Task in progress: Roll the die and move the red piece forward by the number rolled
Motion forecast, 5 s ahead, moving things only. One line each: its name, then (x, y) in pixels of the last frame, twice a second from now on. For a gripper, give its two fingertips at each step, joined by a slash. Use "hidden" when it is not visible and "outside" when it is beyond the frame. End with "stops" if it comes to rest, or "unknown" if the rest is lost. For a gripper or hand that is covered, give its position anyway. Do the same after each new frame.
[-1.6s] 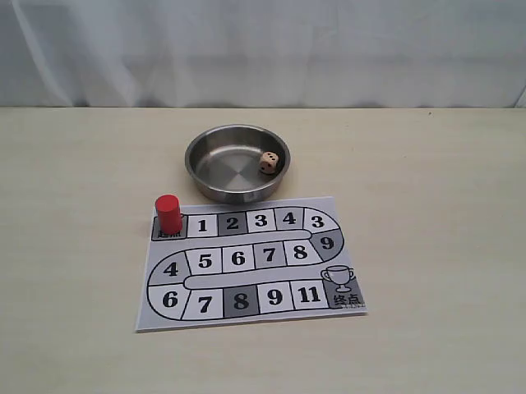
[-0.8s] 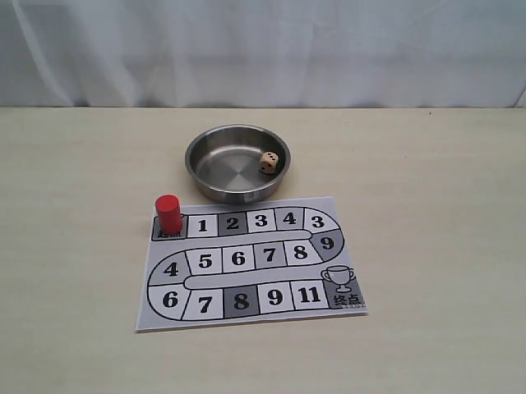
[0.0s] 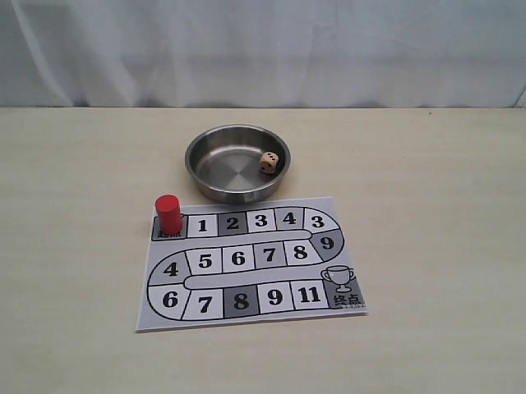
robot's right gripper: outside (493, 65)/(497, 64) (365, 92)/(368, 91) (295, 116)/(318, 104) (264, 127)/(286, 112) (235, 153)/(265, 138) (239, 167)/(266, 148) (241, 160)/(261, 133) (252, 172)/(268, 144) (256, 168)/(265, 151) (254, 164)/(265, 148)

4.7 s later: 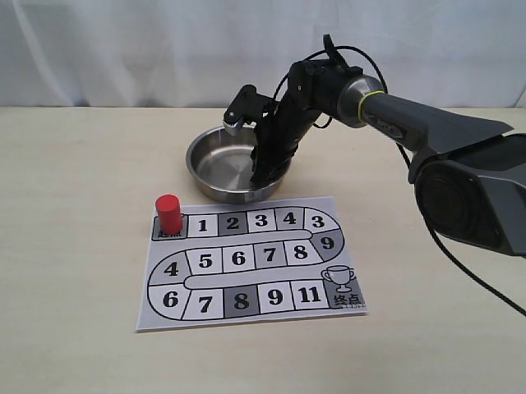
wooden die: hidden hidden hidden (385, 162) (439, 182) (419, 206) (322, 237) (294, 250) stops
robot's right gripper: (256, 168)/(265, 151) (248, 142)/(263, 128) (267, 124)/(287, 117) (365, 150)/(389, 147) (466, 180)/(494, 182) (407, 174)/(449, 179) (398, 174)/(449, 180) (400, 176)/(446, 181) (379, 183)/(382, 182) (297, 231)/(299, 230) (309, 258)/(311, 256)

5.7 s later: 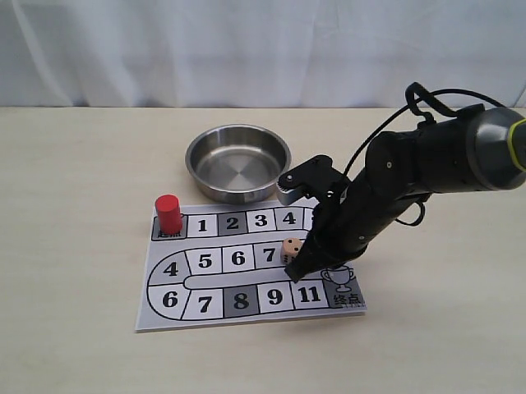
red cylindrical game piece: (168, 214) (168, 214) (168, 214) (168, 214) (168, 214) (168, 214) (168, 214) (178, 204) (195, 204) (197, 210) (213, 198)
robot's right gripper: (309, 258)/(311, 257) (307, 239)/(309, 237) (262, 196)/(291, 183) (198, 201)/(234, 182) (138, 200)/(173, 175) (143, 216)/(176, 192) (150, 213)/(171, 197) (158, 198)/(178, 180) (176, 201)/(197, 186) (178, 211)/(199, 197) (178, 180)/(200, 165)

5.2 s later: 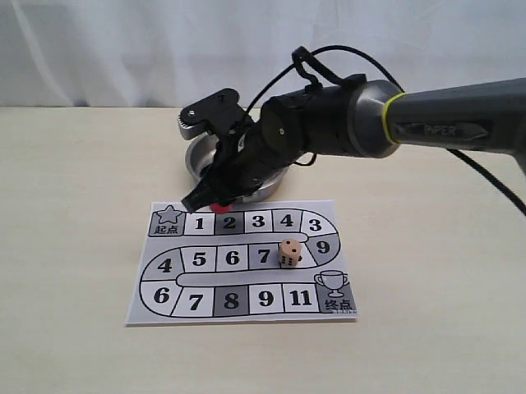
red cylindrical game piece: (219, 194) (234, 209) (234, 213) hidden hidden (231, 213) stops
robot's right gripper: (203, 191)/(225, 177) (222, 200)/(244, 189) (222, 208)/(245, 198) (215, 209)/(238, 198) (213, 211)/(240, 198) (204, 197)/(243, 180) (225, 182)/(229, 180) (353, 201)/(356, 201) (450, 204)/(453, 204) (471, 198)/(475, 198) (519, 139)/(523, 138)

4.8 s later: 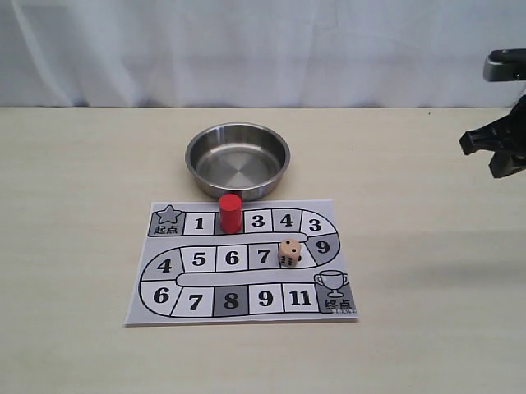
robot's right gripper: (493, 166)/(497, 165) outside outside outside outside outside outside outside stops

